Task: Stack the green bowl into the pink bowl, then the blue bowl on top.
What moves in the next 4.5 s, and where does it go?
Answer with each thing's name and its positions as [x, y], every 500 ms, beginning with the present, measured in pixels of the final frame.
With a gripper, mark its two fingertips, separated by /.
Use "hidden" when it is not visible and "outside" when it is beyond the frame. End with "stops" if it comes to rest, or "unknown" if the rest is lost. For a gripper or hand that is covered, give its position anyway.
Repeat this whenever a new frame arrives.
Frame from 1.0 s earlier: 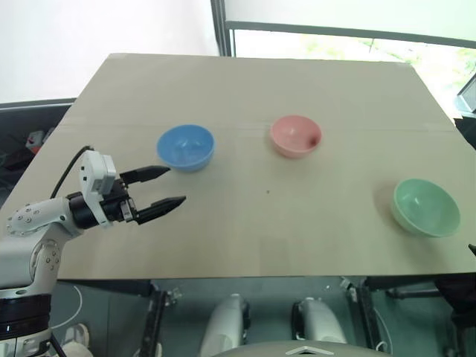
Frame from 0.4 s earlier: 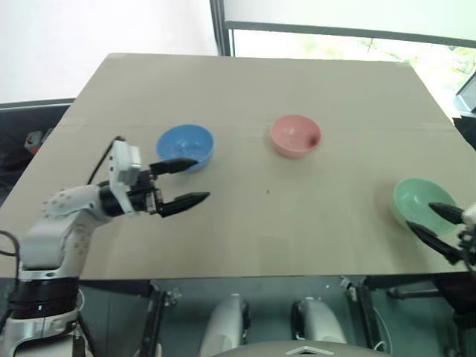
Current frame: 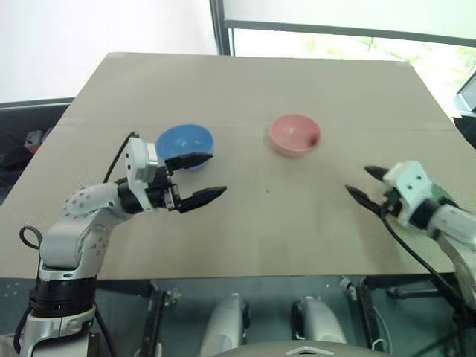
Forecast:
pink bowl: [295, 136] [295, 136] [289, 134] [283, 177] [291, 175] [294, 178] stops
green bowl: [425, 208] [425, 208] [425, 208] [425, 208] [426, 204] [428, 199] [377, 189] [325, 179] [295, 173] [295, 173]
blue bowl: [184, 147] [184, 147] [184, 147] [184, 147] [184, 147] [184, 147] [184, 147] [184, 147] [195, 139] [249, 103]
left gripper: [213, 155]/[227, 187] [197, 173]/[214, 201] [191, 180]/[211, 208] [205, 172]/[223, 201] [215, 170]/[231, 200] [224, 170]/[238, 199] [211, 161]/[225, 186] [198, 153]/[212, 174] [205, 151]/[211, 159] [256, 130]/[262, 136]
right gripper: [364, 167]/[345, 185] [291, 142]/[286, 164] [282, 155]/[279, 162] [280, 181]/[278, 206] [345, 186]/[338, 200] [405, 205]/[398, 208] [367, 182]/[356, 196] [329, 159]/[313, 183] [316, 148]/[297, 178] [350, 158]/[326, 184]

